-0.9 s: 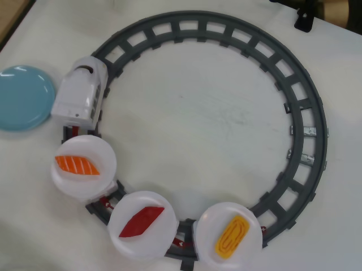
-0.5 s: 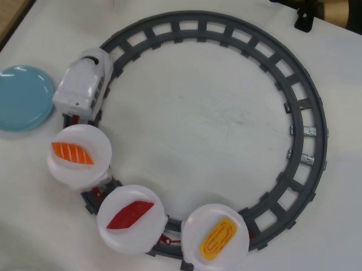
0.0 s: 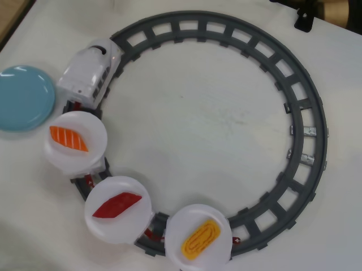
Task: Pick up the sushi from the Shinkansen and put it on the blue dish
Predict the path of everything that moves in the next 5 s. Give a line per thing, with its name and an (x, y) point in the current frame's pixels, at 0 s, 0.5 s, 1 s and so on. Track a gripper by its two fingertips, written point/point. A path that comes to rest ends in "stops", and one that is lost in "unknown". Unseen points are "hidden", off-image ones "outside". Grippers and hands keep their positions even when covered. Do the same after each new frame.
yellow egg sushi: (201, 239) (183, 238) (165, 233) (148, 227) (133, 220) (120, 211) (98, 193) (55, 167) hidden hidden (3, 105)
orange salmon sushi: (68, 138) (67, 123) (67, 107) (68, 92) (73, 78) (79, 65) (86, 53) (94, 41) (104, 32) (116, 23) (128, 14)
red tuna sushi: (117, 205) (105, 194) (95, 180) (86, 167) (80, 152) (76, 138) (75, 124) (74, 110) (75, 97) (79, 83) (84, 69)
white toy Shinkansen engine: (90, 74) (97, 63) (107, 54) (116, 44) (127, 36) (139, 30) (151, 25) (164, 20) (176, 16) (191, 15) (204, 15)
train car with white plate: (76, 143) (74, 128) (74, 113) (75, 99) (79, 87) (85, 75) (92, 63) (101, 52) (110, 43) (120, 33) (131, 25)
train car with white plate: (118, 210) (106, 199) (96, 186) (87, 173) (81, 159) (77, 146) (75, 131) (74, 117) (75, 103) (78, 90) (83, 77)
train car with white plate: (199, 239) (182, 238) (165, 234) (148, 228) (135, 221) (122, 212) (110, 201) (98, 189) (89, 177) (83, 163) (78, 148)
white robot gripper: outside outside outside (56, 177)/(67, 200) (100, 204)/(102, 230) (108, 202)/(109, 223) (90, 184)/(92, 204) (45, 158)/(49, 178) outside outside (0, 96)/(13, 109)

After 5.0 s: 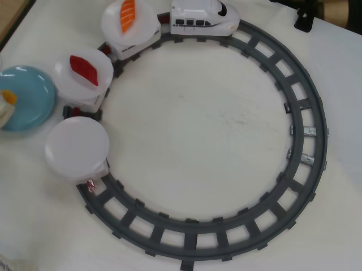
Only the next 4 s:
yellow egg sushi: (3, 105) (6, 106) (8, 107) (11, 108) stops
orange salmon sushi: (128, 14) (141, 10) (154, 5) (167, 2) (181, 1) (195, 0) (210, 0) (224, 2) (232, 3)
red tuna sushi: (84, 69) (92, 58) (99, 47) (107, 37) (118, 29) (129, 21) (142, 14) (154, 9) (162, 6)
white toy Shinkansen engine: (204, 15) (216, 18) (229, 21) (241, 25) (252, 30) (263, 36) (273, 44) (282, 53) (288, 58)
train car with white plate: (131, 25) (143, 20) (156, 15) (168, 10) (182, 8) (195, 8) (208, 8) (221, 11) (229, 12)
train car with white plate: (83, 77) (91, 66) (99, 55) (108, 45) (118, 36) (129, 27) (141, 20) (153, 15) (161, 12)
train car with white plate: (78, 148) (76, 134) (74, 119) (74, 106) (78, 93) (82, 80) (89, 67) (97, 57) (102, 50)
white robot gripper: (0, 96)/(13, 109) (3, 95)/(16, 107) (6, 93)/(19, 106) (0, 82)/(5, 90) outside outside outside outside outside

